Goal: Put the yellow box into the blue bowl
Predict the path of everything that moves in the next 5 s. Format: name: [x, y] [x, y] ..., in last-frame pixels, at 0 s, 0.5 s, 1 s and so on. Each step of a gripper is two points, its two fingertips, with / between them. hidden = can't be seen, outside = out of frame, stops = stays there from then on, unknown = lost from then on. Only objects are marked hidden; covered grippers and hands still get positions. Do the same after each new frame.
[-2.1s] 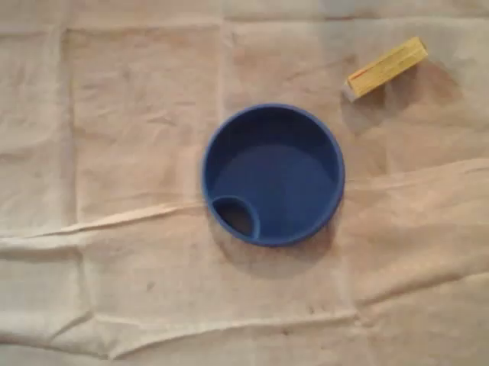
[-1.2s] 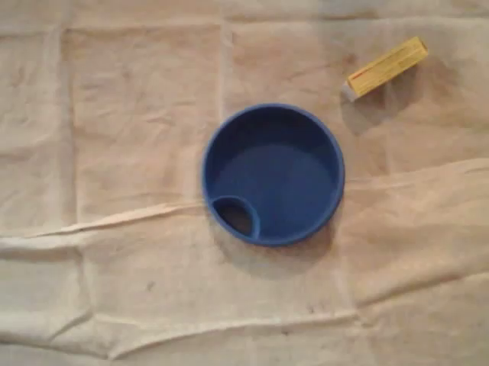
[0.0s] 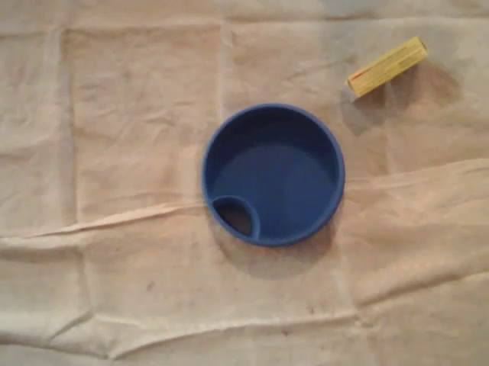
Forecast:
black robot gripper: outside outside outside [462, 63]/[429, 15] [459, 58]/[427, 10] [452, 61]/[421, 11] [446, 69]/[416, 18] [441, 74]/[413, 25] [437, 78]/[411, 29] [432, 81]/[408, 33] [430, 81]/[408, 34]

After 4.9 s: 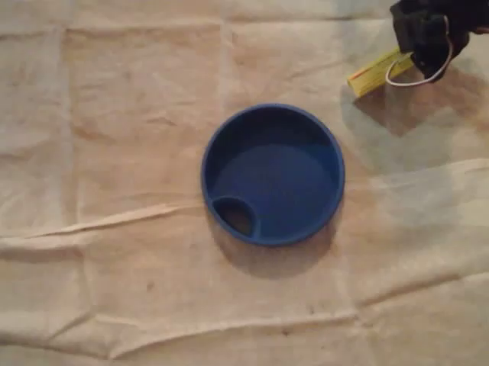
yellow box: [386, 69] [386, 69] [380, 60] [379, 58] [383, 49] [390, 34] [336, 85] [285, 137] [267, 153] [264, 159] [286, 178]
black robot gripper: [431, 82]/[408, 34] [427, 73]/[408, 34] [421, 60]/[407, 33] [420, 54]/[408, 33] [424, 42]/[412, 22] [430, 23]/[419, 4] [384, 84]/[377, 62] [335, 145]/[330, 122] [312, 164]/[310, 139] [307, 171]/[305, 143] [310, 179]/[305, 143]

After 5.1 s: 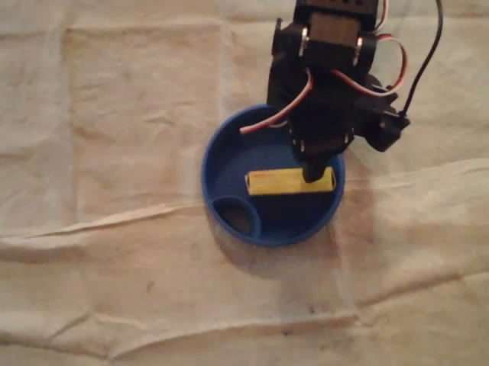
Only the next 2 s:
black robot gripper: [311, 181]/[305, 143] [323, 153]/[319, 122] [335, 126]/[332, 101] [387, 51]/[382, 23] outside

